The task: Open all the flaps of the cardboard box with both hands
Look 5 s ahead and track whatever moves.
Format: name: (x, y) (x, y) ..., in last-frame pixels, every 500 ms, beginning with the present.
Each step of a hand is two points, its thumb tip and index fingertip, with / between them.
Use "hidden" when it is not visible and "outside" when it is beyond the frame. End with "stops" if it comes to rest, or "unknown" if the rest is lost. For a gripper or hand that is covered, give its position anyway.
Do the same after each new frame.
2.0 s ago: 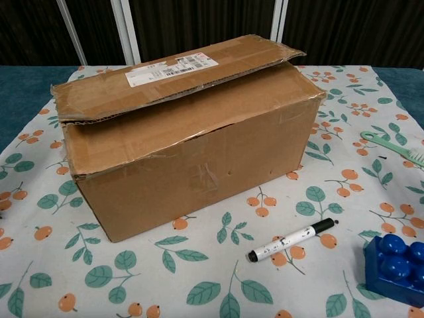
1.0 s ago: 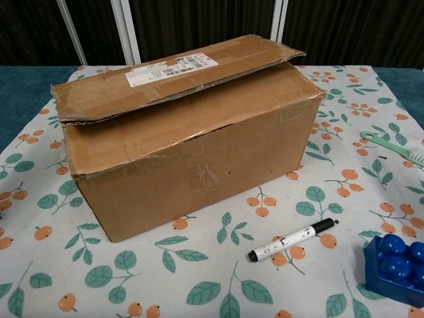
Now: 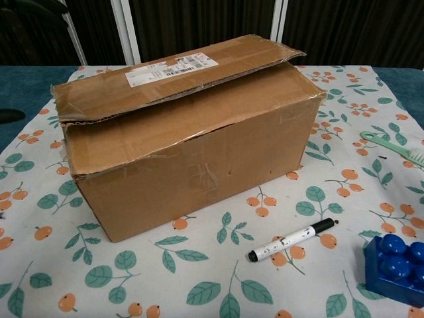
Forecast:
brown cardboard box: (185, 136) (185, 136) (185, 136) (185, 136) (185, 136) (184, 133) (167, 138) (154, 146) (159, 141) (158, 142) (155, 151)
white marker with black cap: (291, 240) (291, 240) (291, 240) (291, 240) (291, 240) (291, 240) (291, 240) (322, 285) (327, 292) stops
left robot hand: (24, 115)/(66, 26) (45, 137)/(86, 71) (64, 135)/(95, 91) (73, 131)/(93, 100) (68, 125)/(83, 107) (65, 100)/(70, 89) (28, 68)/(28, 53) (20, 34)/(25, 20) (38, 22)/(41, 6) (53, 21)/(53, 1) (58, 13)/(59, 0)

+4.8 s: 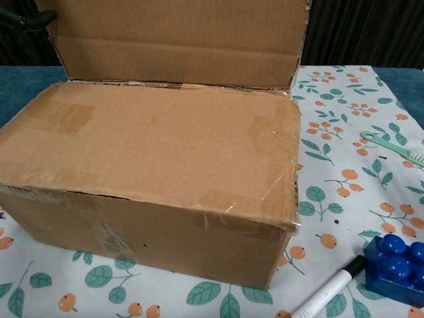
brown cardboard box: (156, 144) (154, 161) (152, 174) (152, 174) (152, 174) (152, 174) (152, 174) (152, 171) (152, 170) (152, 160) (154, 145)
left robot hand: (56, 14)/(56, 0) (63, 11)/(64, 0) (68, 9)/(70, 0) outside outside (31, 54)/(49, 81) (38, 58)/(56, 87) (33, 48)/(53, 78) (27, 48)/(48, 78) (10, 31)/(26, 56) outside

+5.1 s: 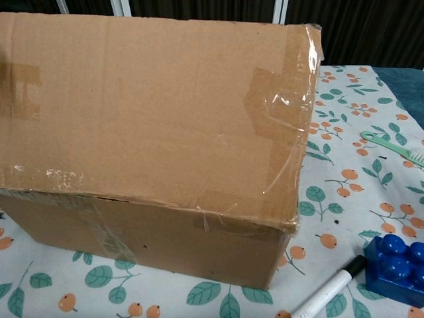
brown cardboard box: (155, 142) (159, 134) (164, 133) (167, 149) (160, 178) (151, 197) stops
left robot hand: outside outside outside outside outside outside outside (0, 53)/(34, 40) (7, 58)/(86, 64) (42, 79)/(117, 97) (58, 105)/(126, 121)

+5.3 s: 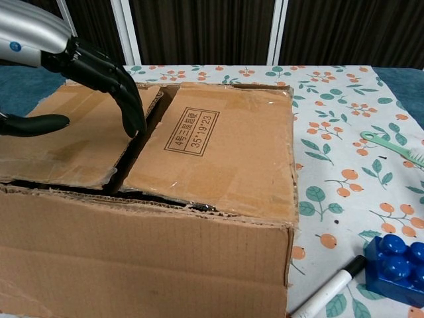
brown cardboard box: (151, 197) (151, 197) (151, 197) (149, 198) (145, 200) (142, 200) (142, 198) (140, 194) (139, 191) stops
left robot hand: (68, 121)/(132, 136) (72, 141)/(133, 154) (74, 154)/(130, 167) (76, 158)/(113, 179) (79, 157)/(96, 185) (86, 142)/(93, 159) (70, 103)/(70, 128) (48, 54)/(52, 81) (25, 21)/(28, 41) (0, 0)/(2, 3) outside

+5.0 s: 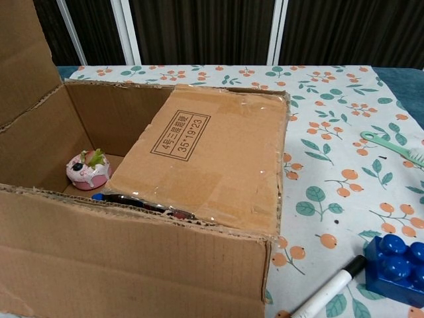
brown cardboard box: (138, 189) (139, 193) (141, 198) (142, 199) stops
right robot hand: outside outside outside outside outside (358, 12)/(325, 0) (284, 22)/(256, 12) (213, 72)/(190, 62) (170, 120)/(152, 109) (163, 141)/(149, 129) (170, 147)/(156, 137)

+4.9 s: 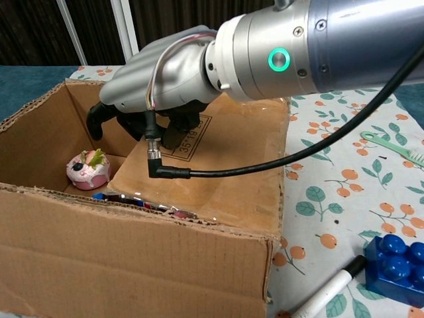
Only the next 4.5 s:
brown cardboard box: (142, 199) (146, 200) (146, 199) (148, 195) (152, 188) (161, 185) (167, 181) (170, 182) (171, 186) (171, 187)
pink toy cake: (89, 170) (91, 172) (91, 172) (91, 172) (91, 170) (97, 163) (100, 159) stops
small Pepsi bottle: (154, 192) (158, 193) (158, 193) (158, 193) (156, 189) (167, 177) (170, 174) stops
right robot hand: (168, 146)/(154, 136) (171, 134)/(158, 124) (172, 111)/(158, 101) (191, 50)/(174, 45) (246, 15)/(222, 17) outside outside outside outside outside

